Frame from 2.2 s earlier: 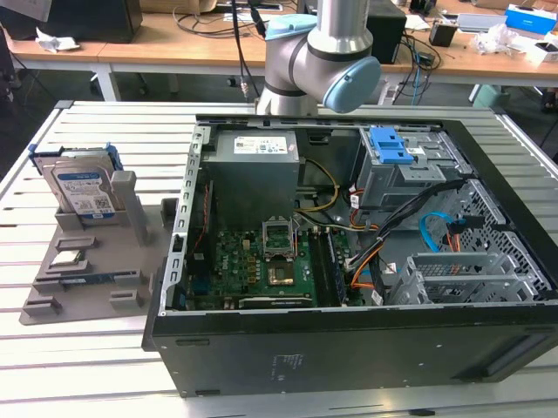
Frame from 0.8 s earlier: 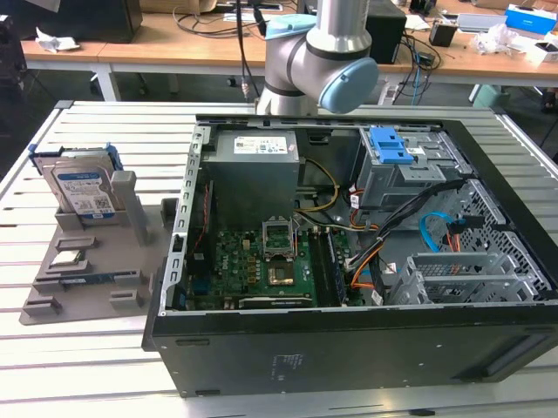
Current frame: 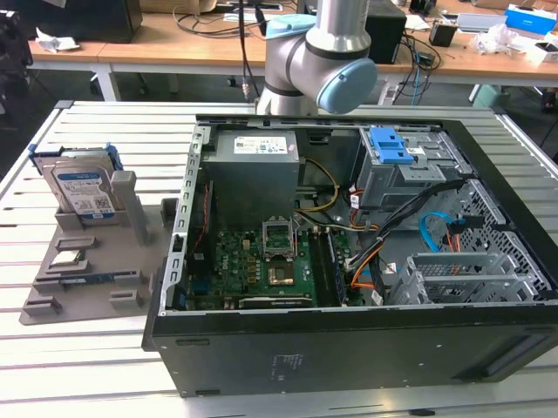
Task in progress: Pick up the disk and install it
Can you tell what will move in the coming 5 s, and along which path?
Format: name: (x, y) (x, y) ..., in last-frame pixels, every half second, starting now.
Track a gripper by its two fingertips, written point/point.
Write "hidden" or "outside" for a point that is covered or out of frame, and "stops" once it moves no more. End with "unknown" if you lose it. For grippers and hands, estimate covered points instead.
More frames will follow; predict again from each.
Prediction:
black robot gripper: (3, 114)/(22, 94) (21, 138)/(39, 117) (38, 159)/(53, 136) (42, 163)/(58, 141) (48, 168)/(63, 147) (54, 173)/(69, 153) (59, 179)/(71, 159) (63, 182)/(73, 162) (66, 184)/(75, 164) (67, 184)/(76, 164) (71, 184)/(79, 164)

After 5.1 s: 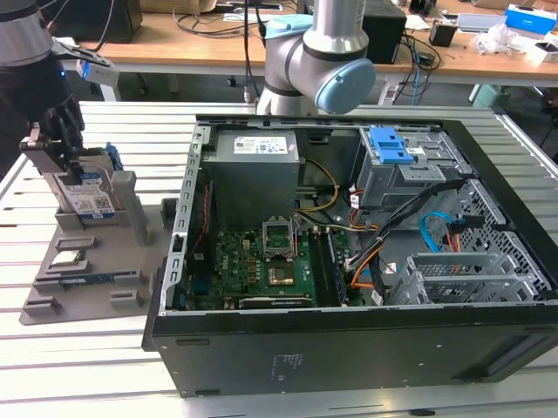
black robot gripper: (72, 184)/(80, 164) (69, 185)/(77, 165) (68, 184)/(75, 167) (70, 182)/(74, 172) (70, 181)/(73, 172) (69, 181)/(73, 172) (69, 180)/(72, 171) (67, 177)/(71, 168) (67, 175)/(70, 167) (66, 174)/(69, 166) (65, 172)/(68, 163)

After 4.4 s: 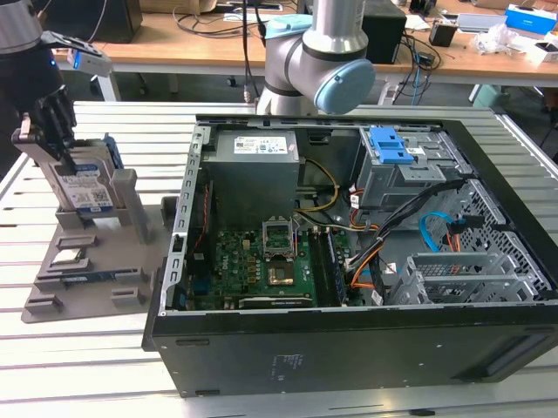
hard disk in blue caddy: (83, 178) (82, 175) (81, 172) (80, 169) (78, 165) (76, 161) (74, 156) (72, 150) (70, 145) (67, 140) (65, 135)
black robot gripper: (66, 175)/(70, 166) (65, 172)/(68, 163) (63, 169)/(67, 160) (62, 165)/(65, 157) (60, 161)/(63, 152) (57, 156)/(61, 148) (54, 151)/(59, 142) (51, 145)/(56, 136) (49, 139)/(53, 130) (45, 133)/(50, 124) (42, 127)/(47, 118)

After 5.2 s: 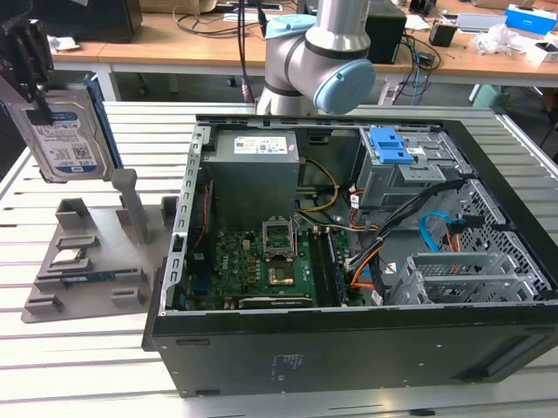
hard disk in blue caddy: (64, 132) (61, 124) (58, 117) (55, 111) (53, 105) (51, 99) (48, 93) (45, 85) (41, 77) (37, 70) (34, 62)
black robot gripper: (40, 125)/(45, 116) (37, 116)/(42, 107) (33, 107)/(38, 99) (30, 100)/(35, 91) (27, 94)/(32, 85) (24, 88)/(29, 80) (20, 82)/(26, 73) (17, 74)/(23, 65) (12, 64)/(19, 55) (8, 55)/(15, 47) (5, 47)/(12, 39)

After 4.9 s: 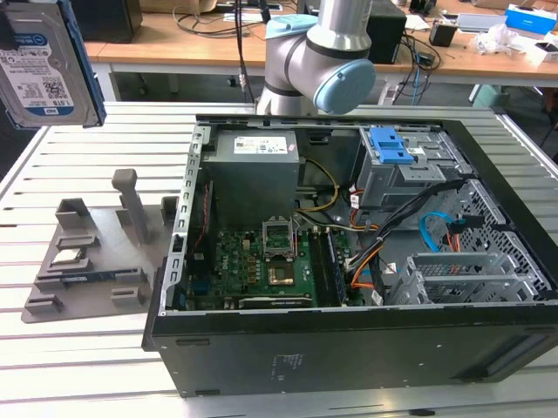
hard disk in blue caddy: (35, 64) (32, 57) (29, 49) (26, 40) (26, 38) (26, 36) (38, 35) (58, 36) (78, 36) (97, 37) (117, 37)
black robot gripper: (5, 49)/(12, 40) (3, 41)/(10, 33) (1, 33)/(7, 24) (0, 24)/(4, 15) (0, 21)/(4, 12) (0, 18)/(4, 10) (10, 18)/(15, 9) (27, 18)/(33, 10) (48, 19)/(53, 10) (68, 19)/(73, 11) (89, 20)/(93, 11)

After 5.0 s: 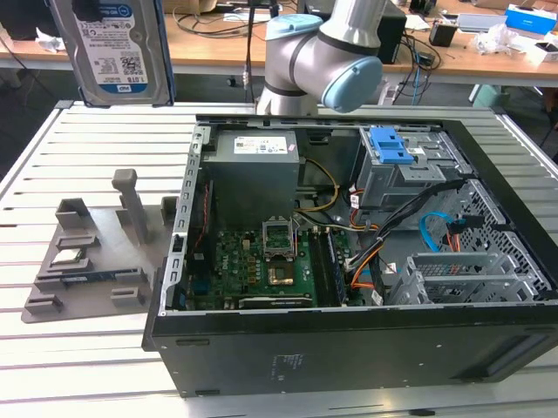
hard disk in blue caddy: (117, 37) (139, 38) (155, 38) (171, 38) (191, 39) (211, 40) (232, 40) (252, 40) (273, 41) (287, 41) (301, 41)
black robot gripper: (89, 20)/(93, 11) (112, 21)/(115, 12) (131, 22)/(134, 13) (149, 22)/(152, 13) (172, 23)/(173, 14) (194, 23)/(195, 14) (216, 24)/(217, 15) (239, 24)/(240, 16) (262, 25)/(262, 16) (278, 26)/(278, 17) (294, 26)/(293, 18)

